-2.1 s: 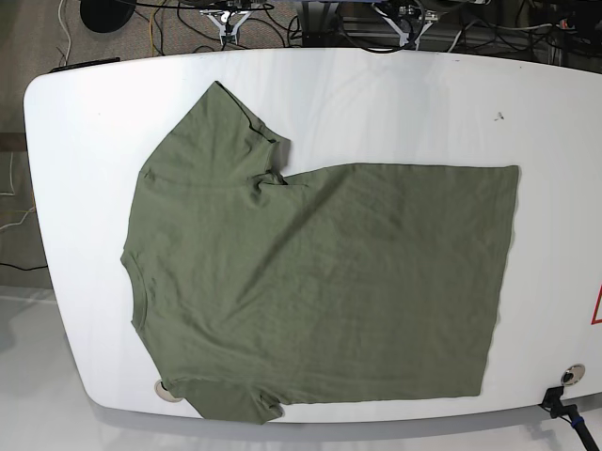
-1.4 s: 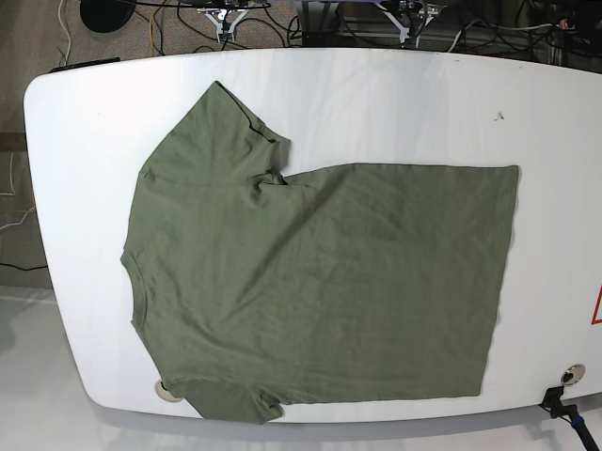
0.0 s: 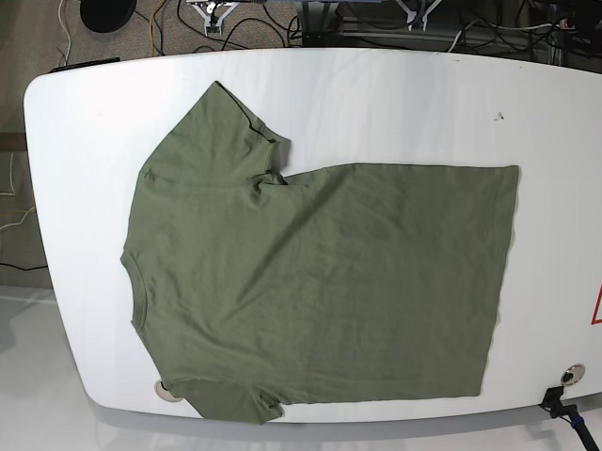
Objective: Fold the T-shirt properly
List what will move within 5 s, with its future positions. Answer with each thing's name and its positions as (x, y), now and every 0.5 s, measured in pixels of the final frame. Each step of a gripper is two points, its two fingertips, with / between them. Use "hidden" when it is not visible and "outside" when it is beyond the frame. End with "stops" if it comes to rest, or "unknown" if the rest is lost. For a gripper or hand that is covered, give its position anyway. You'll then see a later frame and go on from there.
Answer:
robot's left gripper: outside outside outside outside (456, 5)/(456, 5) (461, 16)/(460, 16) (489, 75)/(489, 75) (508, 114)/(507, 113) (519, 155)/(505, 153) (509, 166)/(494, 164) (490, 152)/(477, 148)
robot's right gripper: outside outside outside outside outside outside (123, 30)/(123, 30) (120, 79)/(119, 79) (121, 96)/(116, 97) (126, 98)/(109, 99) (115, 101)/(109, 101)

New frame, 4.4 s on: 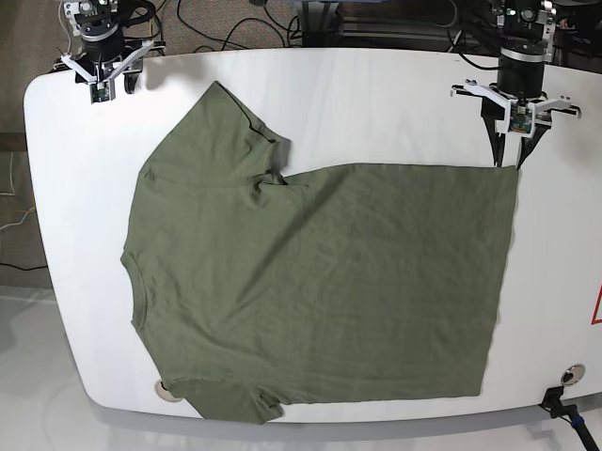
robot's left gripper: (515, 168)/(499, 165) (494, 159)/(480, 156) (465, 144)/(453, 135) (500, 156)/(484, 146) (490, 154)/(474, 144) (493, 161)/(478, 151) (491, 157)/(477, 147) (492, 154)/(477, 144) (490, 155)/(474, 145) (507, 166)/(491, 157) (501, 160)/(483, 151)
robot's right gripper: (129, 95)/(107, 96) (117, 99)/(113, 99) (111, 102)/(93, 107) (111, 107)/(93, 111) (111, 108)/(92, 112) (114, 109)/(96, 113) (109, 109)/(91, 114) (97, 119)/(80, 124) (104, 128)/(88, 133) (119, 124)/(102, 129) (170, 123)/(153, 128)

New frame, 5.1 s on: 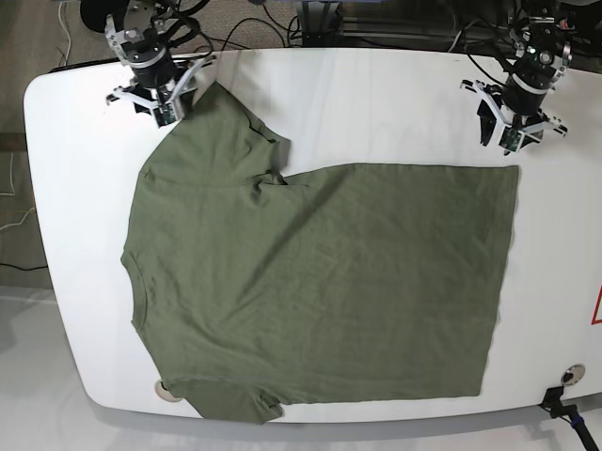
robot's left gripper: (503, 156)/(486, 148) (502, 153)/(483, 147) (561, 129)/(544, 128) (568, 135)/(552, 135) (568, 156)/(553, 158) (574, 159)/(550, 163) (558, 176)/(534, 179) (557, 181)/(532, 184) (549, 184)/(524, 186) stops
robot's right gripper: (181, 118)/(164, 123) (205, 108)/(187, 112) (195, 93)/(178, 94) (186, 98)/(171, 98) (195, 104)/(182, 103) (202, 94)/(193, 91) (207, 110)/(199, 106) (208, 127)/(200, 123) (197, 126)/(190, 119) (198, 116)/(192, 107) (203, 135)/(197, 126)

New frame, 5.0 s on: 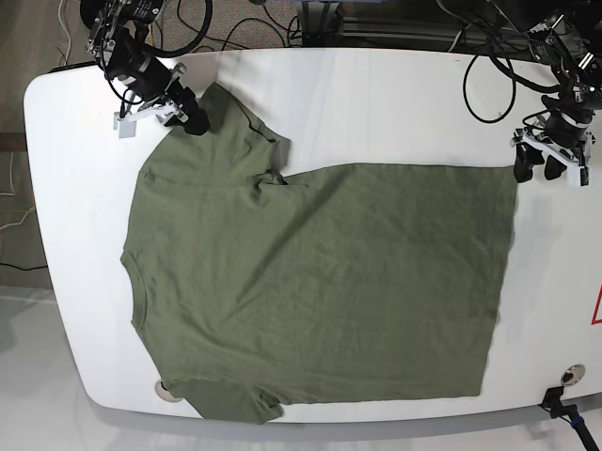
olive green T-shirt: (309, 272) (309, 273) (309, 273) (309, 273) (309, 274) (309, 274) (315, 256) (319, 233) (320, 213) (322, 218) (324, 234)
robot's left gripper: (549, 183)/(524, 185) (550, 187)/(525, 189) (539, 181)/(515, 183) (522, 183)/(499, 186) (498, 199)/(474, 200) (486, 198)/(485, 198) (496, 182)/(496, 182) (495, 115)/(495, 115) (493, 103)/(493, 103) (506, 160)/(506, 160) (491, 203)/(491, 203)
robot's right gripper: (202, 134)/(196, 126) (210, 143)/(204, 135) (207, 140)/(206, 140) (207, 138)/(207, 138) (207, 138)/(207, 138) (207, 138)/(207, 138) (205, 123)/(205, 123) (205, 78)/(204, 77) (207, 73)/(207, 73) (197, 129)/(197, 129) (190, 173)/(190, 173)

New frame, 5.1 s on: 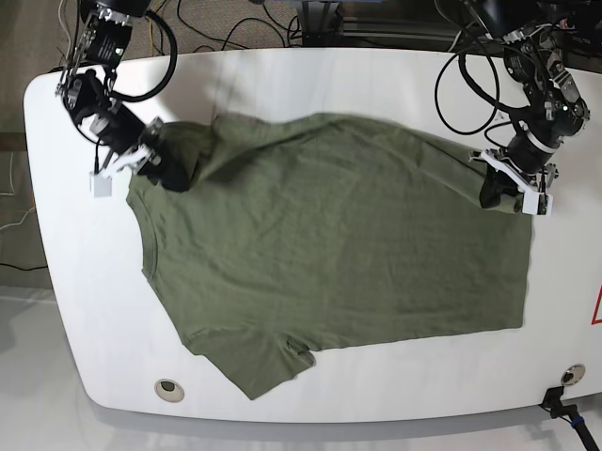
olive green T-shirt: (325, 239) (328, 253) (327, 260) stops
robot's left gripper: (487, 212)/(487, 211) (501, 242)/(501, 242) (504, 262)/(504, 262) (528, 267)/(493, 263) (544, 243)/(507, 234) (539, 212)/(503, 202) (540, 213)/(503, 203) (540, 213)/(503, 203) (539, 200)/(505, 194) (538, 197)/(505, 192) (532, 202)/(501, 200)
robot's right gripper: (185, 188)/(185, 188) (177, 236)/(177, 236) (180, 256)/(180, 256) (178, 251)/(160, 238) (146, 212)/(112, 215) (151, 187)/(118, 193) (158, 184)/(127, 186) (149, 191)/(133, 191) (143, 191)/(141, 191) stops

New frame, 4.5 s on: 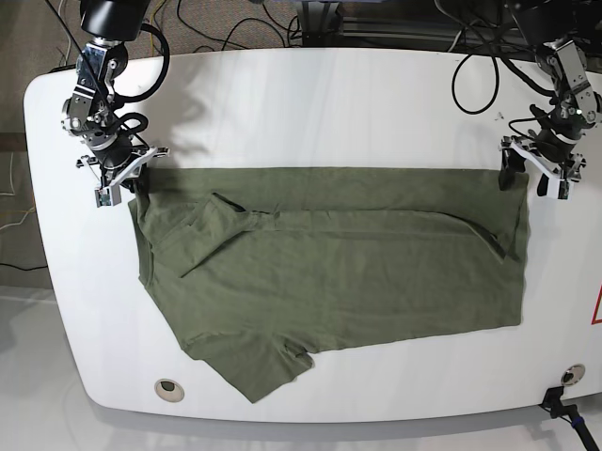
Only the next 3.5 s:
olive green T-shirt: (325, 259) (324, 259) (323, 258) (320, 218) (318, 179) (319, 176) (321, 172) (322, 170)
robot's left gripper: (539, 198)/(506, 193) (532, 202)/(501, 200) (517, 199)/(515, 198) (516, 157)/(515, 157) (512, 112)/(510, 111) (514, 107)/(513, 106) (542, 126)/(519, 117) (538, 155)/(513, 145)
robot's right gripper: (144, 190)/(142, 190) (144, 190)/(142, 190) (144, 190)/(142, 191) (144, 143)/(142, 144) (141, 91)/(139, 92) (141, 87)/(139, 87) (143, 94)/(131, 96) (122, 121)/(101, 124)

